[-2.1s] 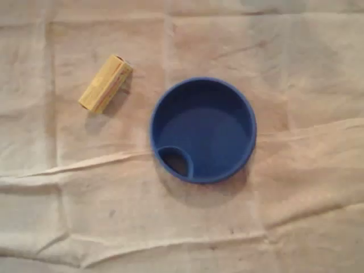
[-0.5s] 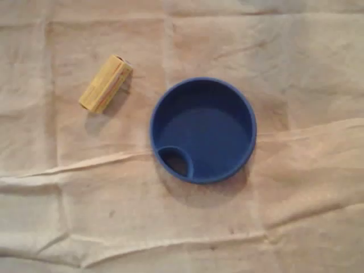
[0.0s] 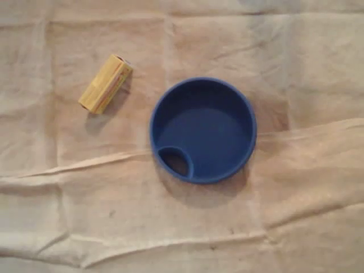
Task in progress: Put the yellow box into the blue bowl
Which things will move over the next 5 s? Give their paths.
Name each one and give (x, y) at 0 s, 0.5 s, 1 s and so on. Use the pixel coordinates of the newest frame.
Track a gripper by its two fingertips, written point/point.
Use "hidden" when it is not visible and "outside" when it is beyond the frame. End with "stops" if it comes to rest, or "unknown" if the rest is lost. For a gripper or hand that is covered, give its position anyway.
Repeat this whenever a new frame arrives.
black robot gripper: outside outside outside (97, 34)/(106, 37) (93, 36)/(126, 51) (85, 42)/(125, 62) (89, 52)/(127, 70) (92, 55)/(129, 74) (96, 57)/(132, 76) (100, 59)/(135, 79) (102, 61)/(127, 75)

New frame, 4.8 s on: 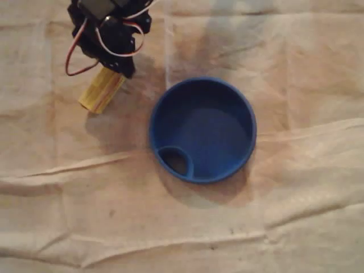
yellow box: (106, 84) (102, 83) (101, 82) (101, 77) (81, 63) (80, 65) (175, 118) (197, 126) (207, 127) (212, 121) (213, 118)
black robot gripper: (102, 60)/(130, 77) (102, 61)/(122, 72) (103, 61)/(121, 71) (102, 56)/(121, 66) (89, 37)/(107, 51) (94, 36)/(111, 50) (183, 76)/(205, 85) (205, 96)/(222, 110) (212, 99)/(235, 111) (212, 99)/(228, 109) (210, 84)/(217, 89)

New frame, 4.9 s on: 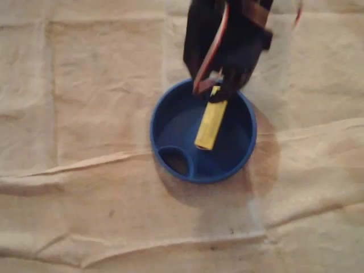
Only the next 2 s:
black robot gripper: (207, 96)/(215, 101) (221, 38)/(227, 39) outside outside outside

